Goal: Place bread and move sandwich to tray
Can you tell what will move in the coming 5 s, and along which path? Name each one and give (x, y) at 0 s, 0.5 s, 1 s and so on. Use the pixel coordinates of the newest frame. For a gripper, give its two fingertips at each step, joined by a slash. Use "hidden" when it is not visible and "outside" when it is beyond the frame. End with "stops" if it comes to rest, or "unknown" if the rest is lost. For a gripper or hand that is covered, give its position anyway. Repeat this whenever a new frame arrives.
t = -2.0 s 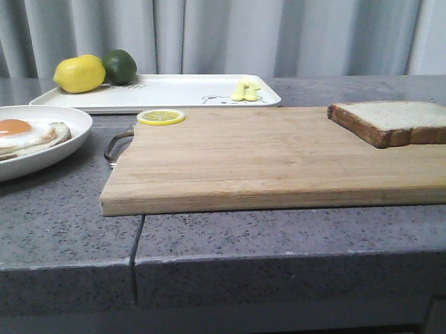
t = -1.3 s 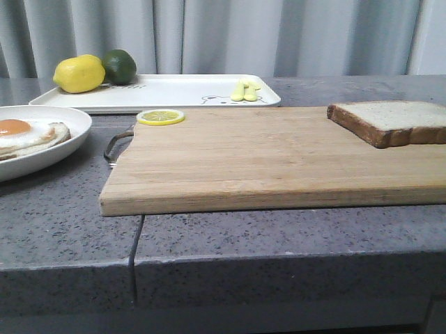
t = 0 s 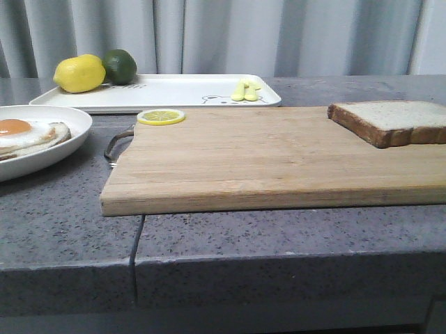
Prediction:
white bread slice: (396, 123) (396, 123) (396, 123) (396, 123) (395, 122) (342, 104) (255, 73) (115, 63) (18, 79) (7, 95) (5, 108)
robot's right gripper: outside outside outside outside (436, 106)/outside outside (362, 36)/(367, 46) (161, 42)/(168, 53) (54, 62)/(62, 74) (52, 76)/(61, 87) (41, 68)/(69, 100)

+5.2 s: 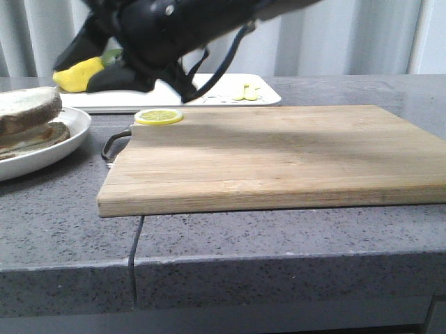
white bread slice: (4, 113) (4, 113) (4, 113) (4, 113) (5, 112) (9, 111) (20, 96) (62, 29) (155, 47) (172, 68) (172, 73)
round white plate: (6, 143) (6, 143) (6, 143) (6, 143) (7, 142) (10, 140) (20, 125) (60, 52) (147, 63) (163, 81) (164, 86)
robot's left gripper: outside outside outside outside outside outside outside outside (99, 64)/(100, 63) (114, 88)/(115, 87) (106, 90)/(111, 84)
robot's right gripper: (58, 64)/(86, 89) outside outside outside outside outside outside outside outside outside outside

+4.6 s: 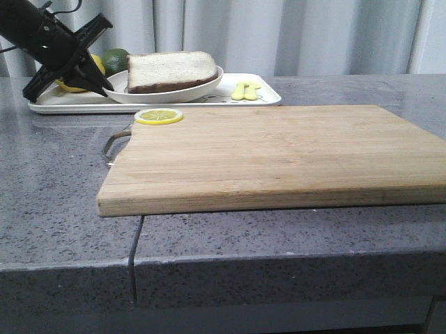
robot's left gripper: (113, 92)/(114, 91) (102, 91)/(111, 80) (85, 29)/(88, 26) outside outside outside outside outside outside outside outside

